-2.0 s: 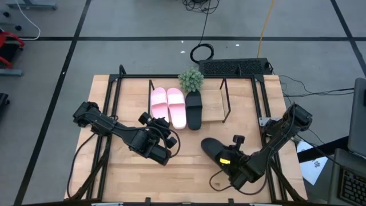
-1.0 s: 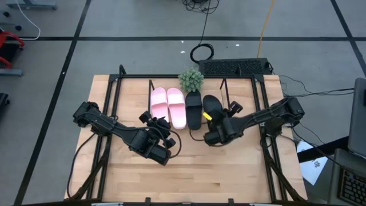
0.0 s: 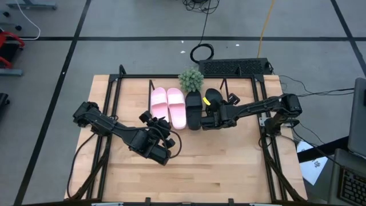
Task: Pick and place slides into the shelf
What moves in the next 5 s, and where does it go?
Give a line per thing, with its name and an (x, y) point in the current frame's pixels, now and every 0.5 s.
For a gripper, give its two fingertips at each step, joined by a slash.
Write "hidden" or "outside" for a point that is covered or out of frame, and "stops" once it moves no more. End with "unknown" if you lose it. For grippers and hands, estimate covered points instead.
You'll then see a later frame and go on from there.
robot's right gripper: (222, 100)/(222, 100) (220, 100)/(220, 100) (218, 101)/(218, 101) (217, 103)/(217, 103) (215, 104)/(217, 102) (215, 103)/(218, 101) (215, 103)/(218, 100) (212, 106)/(215, 104) (211, 125)/(212, 122) (222, 126)/(223, 124) (226, 124)/(226, 124)

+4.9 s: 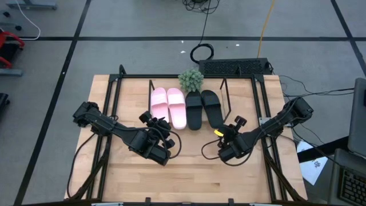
robot's left gripper: (165, 117)/(169, 122) (165, 117)/(169, 122) (165, 117)/(169, 122) (165, 117)/(169, 122) (165, 117)/(169, 122) (165, 117)/(169, 122) (160, 111)/(165, 116) (142, 108)/(147, 114) (138, 116)/(142, 122) (131, 114)/(134, 118) (130, 116)/(133, 120)
robot's right gripper: (225, 124)/(225, 124) (227, 126)/(227, 126) (224, 125)/(224, 125) (225, 123)/(225, 123) (221, 125)/(221, 125) (225, 124)/(225, 124) (228, 127)/(228, 127) (234, 121)/(234, 121) (236, 121)/(236, 121) (238, 120)/(238, 120) (236, 123)/(236, 123)

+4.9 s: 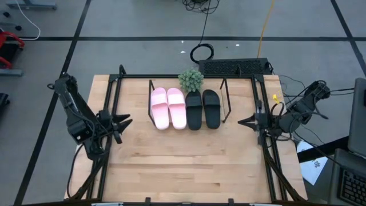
robot's left gripper: (131, 115)/(134, 120) (131, 117)/(133, 121) (128, 111)/(130, 115) (129, 113)/(130, 117) (137, 122)/(139, 126) (143, 113)/(144, 115) (143, 119)/(143, 120) (142, 119)/(142, 120) (143, 121)/(143, 122) stops
robot's right gripper: (238, 122)/(238, 122) (231, 126)/(231, 126) (231, 117)/(231, 117) (242, 118)/(242, 118) (240, 122)/(240, 122) (240, 123)/(240, 123) (243, 129)/(243, 129) (235, 132)/(235, 132) (232, 131)/(232, 131) (230, 134)/(230, 134) (230, 133)/(230, 133)

